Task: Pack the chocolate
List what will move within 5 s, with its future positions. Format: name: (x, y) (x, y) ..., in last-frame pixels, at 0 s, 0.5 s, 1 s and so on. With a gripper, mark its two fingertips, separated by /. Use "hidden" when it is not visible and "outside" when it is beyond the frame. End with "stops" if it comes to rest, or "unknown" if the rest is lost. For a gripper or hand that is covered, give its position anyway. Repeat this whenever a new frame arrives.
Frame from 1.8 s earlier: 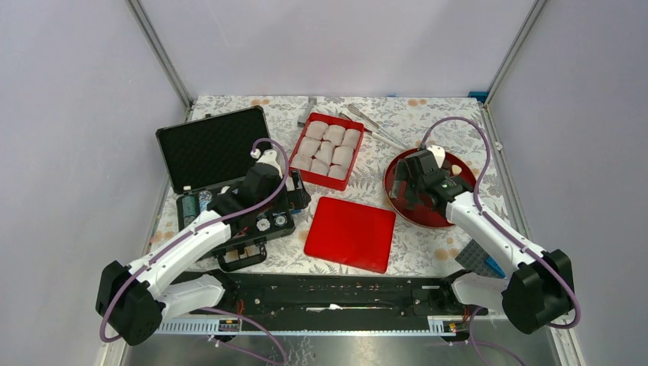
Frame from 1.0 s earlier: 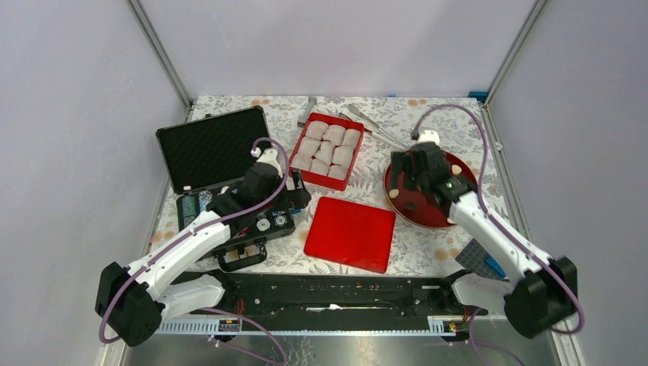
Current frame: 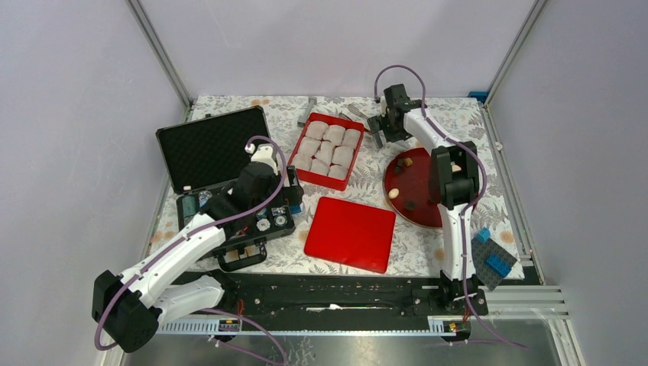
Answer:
robot's right gripper: (381, 147)/(404, 139) (381, 144)/(399, 138) (380, 137)/(393, 135) (378, 139)/(390, 140) (369, 138)/(390, 141) (369, 138)/(388, 136) (376, 135)/(385, 134) (376, 137)/(384, 138) (375, 139)/(392, 141) (376, 138)/(390, 139) (378, 136)/(384, 136)

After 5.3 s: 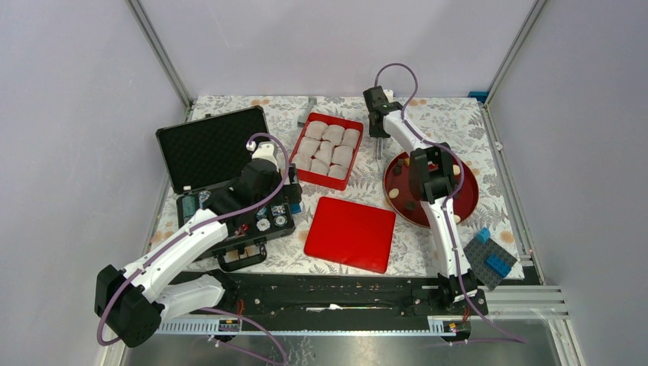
metal tongs: (379, 130) (391, 141) (415, 181) (418, 193) (418, 199) (415, 205) (412, 201) (410, 200) (409, 201) (413, 202) (417, 203)
robot's right gripper: (379, 136)/(383, 137) (386, 134)/(392, 134) (411, 183)/(418, 183) (417, 201)/(424, 201) (413, 205)/(422, 206) (412, 209)/(422, 210) (409, 203)/(420, 203) (404, 201)/(415, 202) (405, 204)/(416, 204) (403, 208)/(414, 207) (412, 210)/(424, 209)

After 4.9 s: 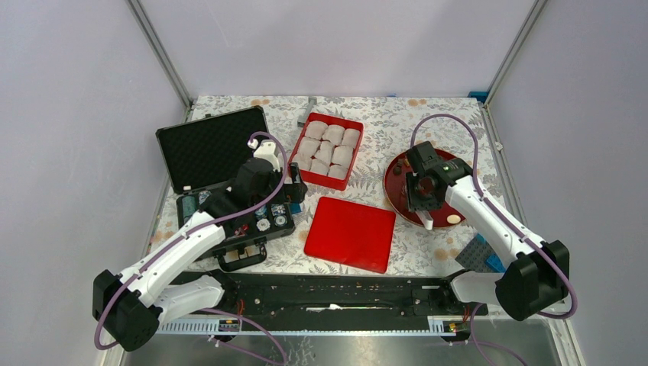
metal tongs: (417, 202) (416, 205) (416, 204) (415, 202) (405, 201) (400, 201) (395, 197) (367, 176) (336, 167) (327, 168) (324, 167)
white oval chocolate: hidden hidden hidden (400, 184) (386, 180) (379, 180) (373, 176) (345, 156) (315, 154) (305, 158) hidden
robot's left gripper: (277, 187)/(306, 187) (277, 186)/(306, 187) (277, 186)/(306, 187) (278, 187)/(307, 187) (276, 176)/(305, 175) (272, 174)/(302, 172) (271, 174)/(302, 172) (267, 175)/(298, 173) (260, 173)/(291, 169) stops
robot's right gripper: (413, 210)/(424, 209) (411, 211)/(422, 210) (412, 209)/(422, 208) (413, 205)/(423, 204) (400, 207)/(409, 205) (397, 208)/(406, 207) (393, 202)/(402, 200) (361, 179)/(369, 177) (334, 175)/(342, 172) (325, 175)/(333, 172) (322, 174)/(330, 171)

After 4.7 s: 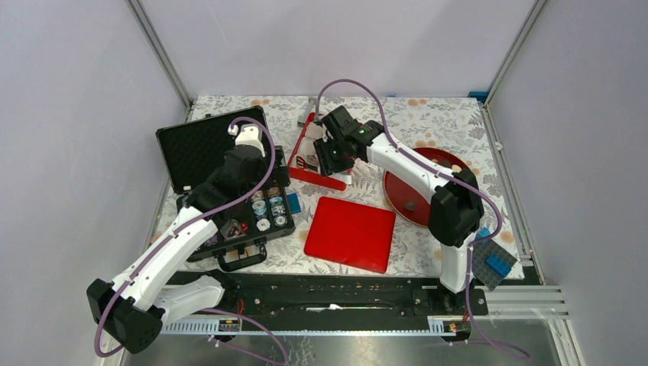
metal tongs: (323, 170) (325, 166) (366, 177) (408, 188) (410, 191) (408, 192) (407, 191) (406, 191) (407, 188) (409, 185) (392, 170)
dark chocolate piece: hidden hidden hidden (398, 170) (398, 170) hidden hidden hidden hidden (398, 163) (376, 145)
robot's right gripper: (322, 176)/(333, 172) (323, 172)/(330, 170) (366, 162)/(373, 160) (411, 192)/(421, 191) (406, 194)/(417, 193) (403, 199)/(415, 198) (400, 198)/(413, 197) (401, 195)/(413, 194) (402, 193)/(412, 192) (409, 192)/(418, 191) (395, 174)/(405, 173)

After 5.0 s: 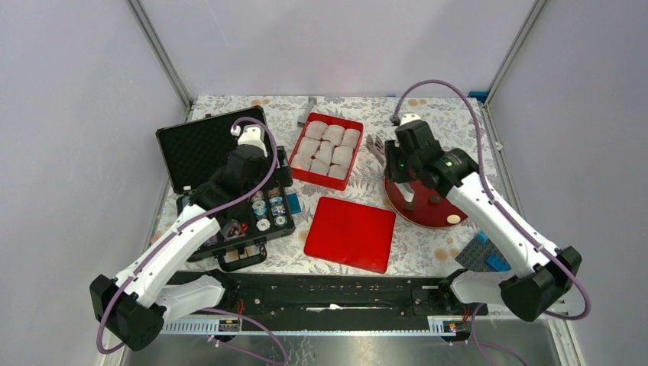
metal tongs: (390, 168) (352, 172) (347, 177) (343, 175) (368, 171) (409, 176) (409, 186) (405, 186) (405, 186) (404, 189) (409, 194)
dark chocolate piece: (373, 143) (333, 157) (329, 168) hidden hidden hidden hidden hidden hidden hidden hidden
robot's right gripper: (386, 173)/(396, 172) (347, 183)/(356, 180) (342, 186)/(350, 183) (336, 183)/(347, 179) (345, 175)/(348, 174) (413, 177)/(418, 177) (402, 195)/(414, 194) (399, 194)/(410, 193) (399, 192)/(411, 191) (399, 191)/(411, 189) (398, 186)/(410, 184)

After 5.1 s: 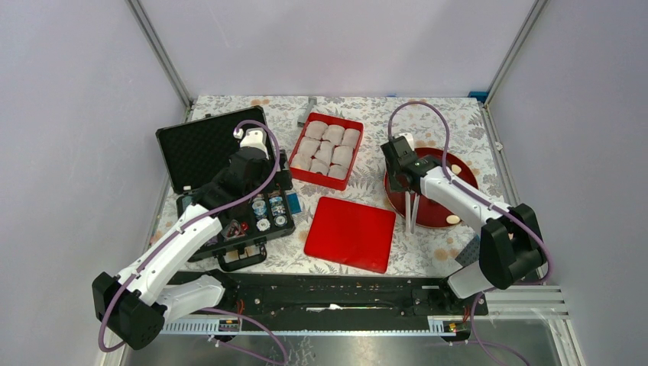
metal tongs: (411, 194) (412, 193) (412, 193) (411, 192) (411, 191) (418, 192) (402, 181) (387, 190) (377, 197) (370, 198) (369, 198)
robot's right gripper: (398, 185)/(409, 184) (404, 190)/(426, 190) (404, 201)/(424, 204) (405, 200)/(419, 203) (405, 199)/(415, 202) (414, 201)/(422, 203) (403, 183)/(410, 184) (383, 199)/(390, 198) (373, 199)/(379, 199) (363, 200)/(378, 198) (361, 195)/(378, 194)

